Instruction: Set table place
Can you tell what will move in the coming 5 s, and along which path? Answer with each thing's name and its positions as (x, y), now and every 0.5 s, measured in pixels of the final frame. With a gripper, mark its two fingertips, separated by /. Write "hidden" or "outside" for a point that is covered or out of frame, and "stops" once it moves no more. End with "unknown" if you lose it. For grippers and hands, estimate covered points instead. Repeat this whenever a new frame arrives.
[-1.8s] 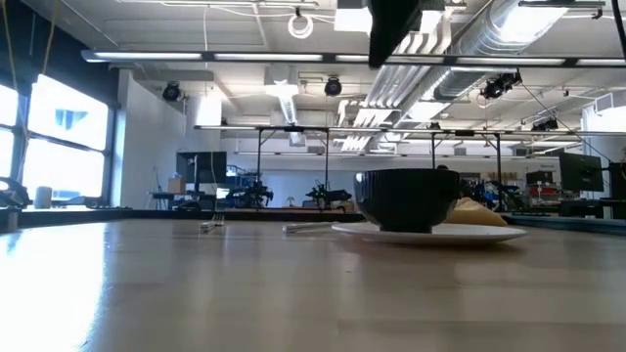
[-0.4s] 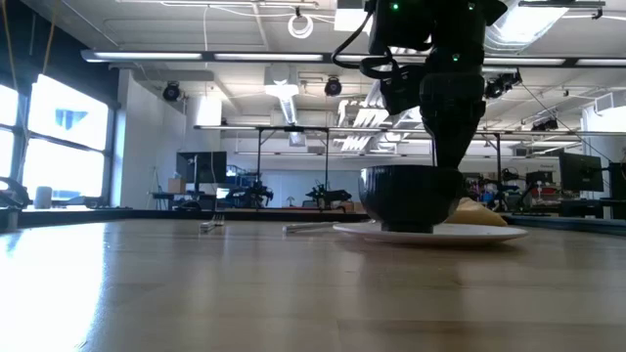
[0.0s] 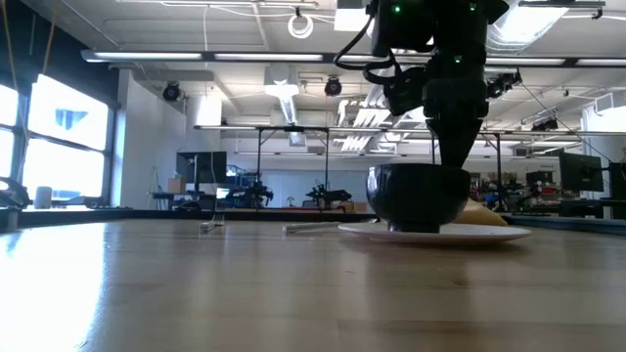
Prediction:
black bowl: (419, 196) (415, 198) (414, 199) (416, 198) (417, 198) (419, 197) (424, 194) (424, 195) (423, 198) (432, 197) (440, 197)
robot's right gripper: (446, 184)/(446, 184) (423, 138)/(423, 138) (417, 173)/(417, 173) (431, 195)/(431, 195) (434, 168)/(434, 168) (417, 174)/(417, 174) (430, 205)/(430, 205) (442, 196)/(442, 196) (429, 181)/(429, 181) (445, 193)/(445, 193) (433, 190)/(433, 190)

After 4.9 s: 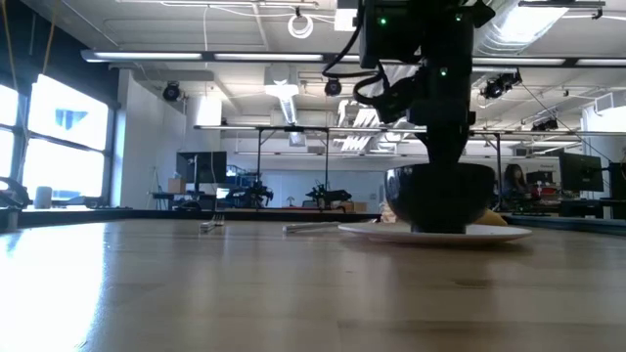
metal fork: (212, 224) (212, 224) (212, 224) (212, 224) (212, 224) (212, 224) (212, 224) (212, 224) (224, 225) (236, 211) (248, 186)
robot's left gripper: outside outside (130, 53)/(130, 53) (197, 103)/(197, 103) (220, 123)/(226, 122) (234, 186)/(254, 186) (198, 190)/(220, 195) (207, 211)/(230, 215) (213, 228)/(235, 233) (229, 227)/(230, 228) (263, 187)/(264, 187)
robot's right gripper: (436, 192)/(436, 192) (402, 162)/(402, 162) (403, 95)/(403, 95) (463, 37)/(463, 37) (485, 15)/(485, 15) outside outside outside outside outside outside

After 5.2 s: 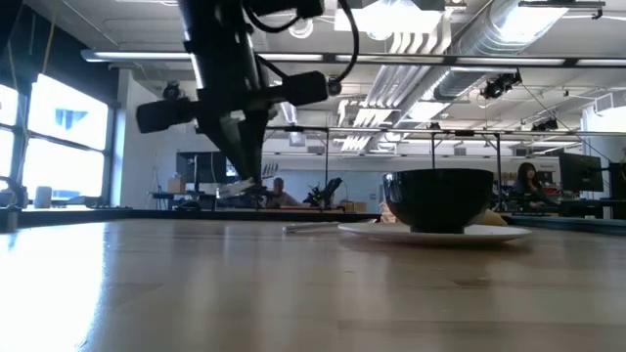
metal fork: (247, 183) (271, 194) (288, 209) (284, 231) (295, 233) stops
robot's left gripper: (258, 183)/(258, 183) (256, 196)/(256, 197) (297, 199)/(297, 199) (296, 225)/(296, 225) (296, 228)/(301, 228) (296, 224)/(306, 223) (263, 101)/(269, 102) (285, 83)/(285, 81) (327, 140)/(326, 141) (334, 179)/(334, 180) (333, 179)/(335, 180)
robot's right gripper: outside outside outside outside outside outside outside (493, 3)/(493, 3) (485, 4)/(485, 4) stops

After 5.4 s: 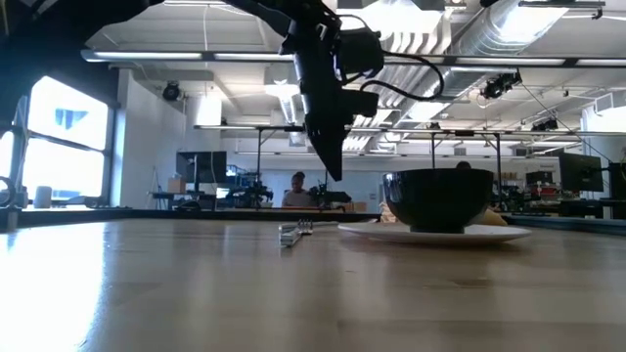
metal spoon: (329, 226) (329, 226) (327, 225) (326, 225) (333, 164) hidden hidden hidden hidden hidden hidden
robot's left gripper: (337, 178)/(339, 180) (331, 206)/(334, 208) (327, 222)/(332, 225) (335, 229)/(337, 230) (340, 176)/(341, 176) outside outside outside stops
robot's right gripper: (482, 2)/(482, 2) (480, 1)/(480, 1) (480, 1)/(480, 1) (480, 1)/(480, 1) (480, 1)/(480, 1) outside outside outside outside outside outside

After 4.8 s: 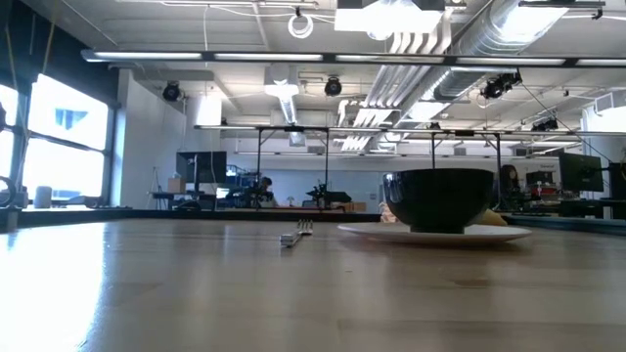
metal spoon: hidden hidden hidden (426, 24) (468, 55) (515, 57) (520, 95) (527, 116) (535, 137) (530, 150) (529, 149)
robot's right gripper: outside outside outside (440, 48)/(441, 48) (509, 75)/(509, 75) (583, 47)/(583, 48) (601, 91)/(601, 92) (547, 129)/(547, 129) (604, 142)/(604, 142) (581, 154)/(581, 155) (589, 146)/(589, 146)

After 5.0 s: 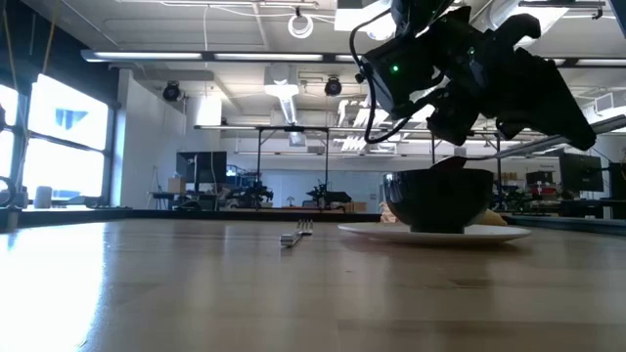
metal spoon: (529, 149) (488, 127) (488, 139) (482, 119) (522, 111) (539, 114) (534, 144) (531, 152) (509, 143) (485, 132) (497, 133)
robot's right gripper: (589, 146)/(589, 146) (551, 124)/(551, 124) (551, 136)/(551, 136) (541, 134)/(541, 134) (554, 71)/(554, 71) outside (621, 134)/(621, 134) (594, 148)/(595, 149) (555, 131)/(556, 135) (534, 115)/(534, 117) (571, 125)/(571, 127)

